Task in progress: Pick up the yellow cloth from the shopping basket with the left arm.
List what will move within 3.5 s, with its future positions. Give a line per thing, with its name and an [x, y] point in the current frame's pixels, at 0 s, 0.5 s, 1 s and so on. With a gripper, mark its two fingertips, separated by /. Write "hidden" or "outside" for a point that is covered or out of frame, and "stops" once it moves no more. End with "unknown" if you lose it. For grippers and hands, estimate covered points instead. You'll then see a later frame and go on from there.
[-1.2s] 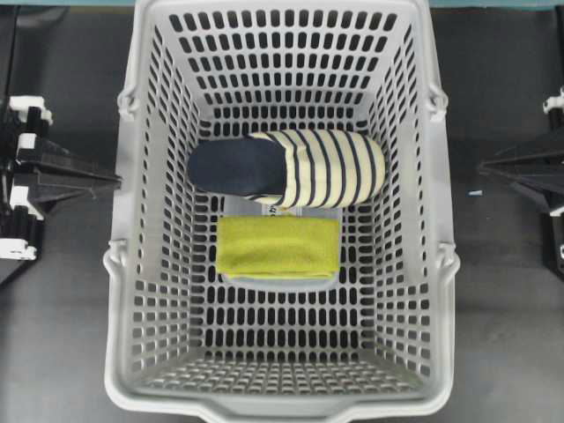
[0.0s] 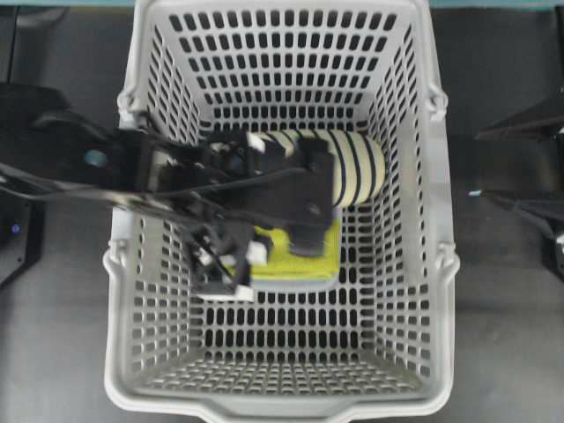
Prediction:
yellow cloth: [278, 248] [277, 251] [277, 254] [272, 245] [265, 230] stops
left gripper: [259, 176]/[254, 252] [264, 203]/[261, 252] [269, 230]/[268, 253] [269, 224]/[269, 237] [268, 202]/[268, 215] [274, 197]/[273, 210] stops
right gripper: [475, 136]/[480, 194] [477, 135]/[482, 193] [479, 134]/[483, 192] [486, 131]/[490, 189] [493, 127]/[497, 186] stops

